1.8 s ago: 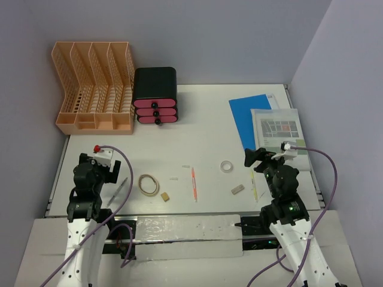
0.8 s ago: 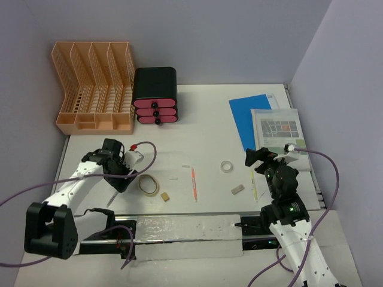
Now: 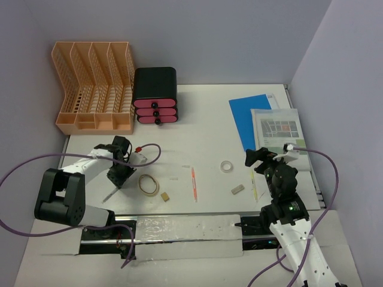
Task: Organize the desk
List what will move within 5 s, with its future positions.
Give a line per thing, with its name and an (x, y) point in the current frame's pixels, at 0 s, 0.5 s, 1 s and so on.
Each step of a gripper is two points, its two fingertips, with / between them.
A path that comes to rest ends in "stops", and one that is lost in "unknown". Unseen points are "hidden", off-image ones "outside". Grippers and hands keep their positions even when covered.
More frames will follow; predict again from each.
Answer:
grey pen: (114, 191) (116, 168) (118, 156) (119, 155) (119, 155) (120, 155) (129, 147) (134, 152) (135, 152) stops
clear greyish pen cap: (186, 166) (186, 166) (186, 166) hidden hidden hidden (171, 120) (150, 126) (143, 127) (138, 127) (134, 128)
robot's left gripper: (120, 187)/(120, 187) (121, 170)/(121, 170) (123, 151)/(123, 151) (122, 151)/(122, 151) (122, 151)/(122, 151) (122, 151)/(122, 151) (132, 141)/(132, 141) (136, 150)/(136, 150) (137, 147)/(137, 147) stops
robot's right gripper: (248, 150)/(264, 155) (229, 151)/(242, 151) (187, 157)/(195, 147) (179, 167)/(185, 157) (182, 171)/(186, 163) (184, 166)/(184, 166) (170, 124)/(170, 124) (148, 126)/(148, 126) (144, 122)/(144, 122) (137, 128)/(137, 128) (134, 127)/(134, 127)

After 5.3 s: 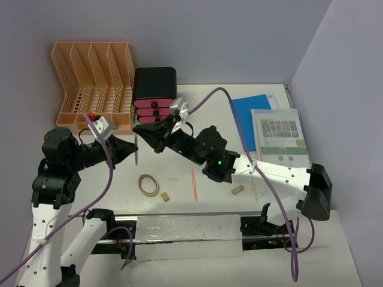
robot's right gripper: (134, 126)/(134, 126) (135, 129)/(135, 129) (135, 133)/(136, 132) (130, 142)/(134, 137) (131, 141)/(134, 137) (131, 136)/(133, 133) (128, 136)/(131, 132) (128, 135)/(129, 134) (129, 135)/(131, 134) (131, 134)/(132, 132) (127, 141)/(138, 127)

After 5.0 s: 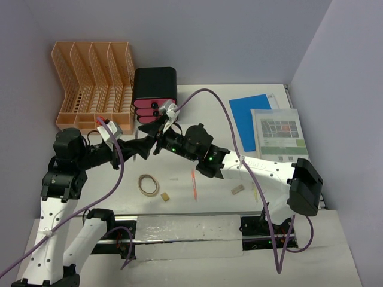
grey pen: (136, 145) (136, 147) (135, 147) (134, 153) (132, 160) (129, 158) (120, 129) (108, 131) (106, 131) (108, 131) (110, 130)
clear greyish pen cap: (137, 132) (137, 133) (137, 132) (135, 139) (135, 146) (133, 144) (122, 118) hidden hidden (111, 119) (111, 119)
robot's left gripper: (140, 148)/(140, 148) (140, 149)/(140, 149) (139, 149)/(139, 149) (138, 154)/(138, 154) (135, 162)/(135, 162) (134, 164)/(134, 164) (124, 132)/(124, 132) (108, 128)/(108, 128) (109, 129)/(109, 129) (113, 130)/(113, 130) (114, 130)/(114, 130)
robot's right gripper: (126, 141)/(137, 127) (129, 130)/(138, 119) (131, 127)/(131, 127) (131, 132)/(131, 132) (134, 140)/(134, 140) (132, 142)/(132, 142) (139, 164)/(144, 158) (138, 117)/(154, 115) (152, 112)/(164, 112) (149, 107)/(161, 107) (150, 106)/(159, 106)

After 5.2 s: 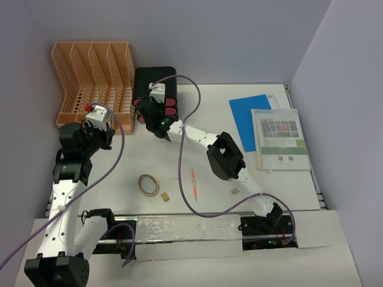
grey pen: (111, 130) (112, 130) (112, 130) (113, 130) (113, 130) (118, 122) (127, 103) (148, 105) (156, 112) (157, 122) (157, 122)
clear greyish pen cap: (112, 119) (113, 119) (114, 119) (114, 119) (114, 119) (120, 111) (130, 91) (154, 95) (164, 104) (168, 117) (168, 117)
pink drawer with black knob: (154, 102) (154, 102) (154, 102) (154, 107) (154, 113) stops
robot's left gripper: (114, 130)/(114, 130) (115, 130)/(115, 130) (115, 130)/(115, 130) (116, 131)/(116, 131) (116, 131)/(116, 131) (118, 131)/(118, 131) (127, 109)/(127, 109) (148, 110)/(148, 110) (150, 113)/(154, 116) (147, 108)/(153, 112) (113, 138)/(125, 146)
robot's right gripper: (151, 106)/(160, 106) (152, 105)/(160, 105) (152, 105)/(159, 105) (151, 118)/(158, 117) (152, 126)/(159, 126) (144, 130)/(158, 127) (150, 134)/(164, 130) (174, 145)/(188, 142) (180, 144)/(194, 142) (186, 148)/(200, 146) (199, 160)/(212, 158)

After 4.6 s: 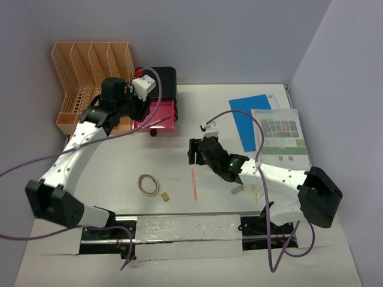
yellow highlighter: (254, 185) (254, 185) (254, 185) (254, 185) (254, 185) (252, 185) (249, 186) (244, 186) (244, 186) (193, 168) (139, 149)
robot's left gripper: (142, 106)/(150, 112) (104, 147)/(116, 154) (99, 164)/(111, 169) (102, 161)/(113, 165) (103, 158)/(114, 163) (105, 155)/(116, 161) (105, 153)/(116, 159) (105, 153)/(116, 159) (106, 154)/(117, 160) (112, 141)/(123, 149) (125, 141)/(134, 155)
robot's right gripper: (189, 152)/(202, 150) (201, 160)/(214, 159) (210, 168)/(222, 168) (223, 165)/(238, 167) (244, 165)/(258, 170) (245, 170)/(251, 172) (245, 172)/(252, 175) (243, 175)/(246, 176) (246, 175)/(246, 175) (222, 132)/(222, 132) (135, 131)/(135, 131)

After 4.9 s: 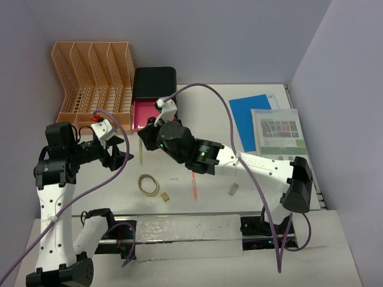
clear pen cap: (174, 179) (174, 179) (174, 179) (174, 179) hidden hidden hidden (131, 121) (124, 118) (120, 123) (120, 124)
yellow highlighter: (141, 149) (129, 147) (118, 145) (110, 143) (110, 142) (111, 143) (114, 147) (117, 152) stops
robot's left gripper: (125, 141)/(134, 155) (129, 146)/(129, 146) (117, 147)/(117, 147) (113, 149)/(113, 149) (113, 149)/(113, 149) (113, 149)/(113, 149) (120, 143)/(120, 143) (125, 152)/(125, 152) (127, 153)/(127, 153) (126, 149)/(126, 150) (126, 149)/(126, 149)
robot's right gripper: (140, 131)/(140, 131) (122, 131)/(122, 131) (152, 146)/(164, 137) (169, 179)/(176, 168) (171, 182)/(176, 173) (173, 178)/(174, 177) (169, 116)/(170, 115) (129, 123)/(130, 122) (122, 117)/(123, 117) (119, 124)/(120, 123) (119, 125)/(120, 125)

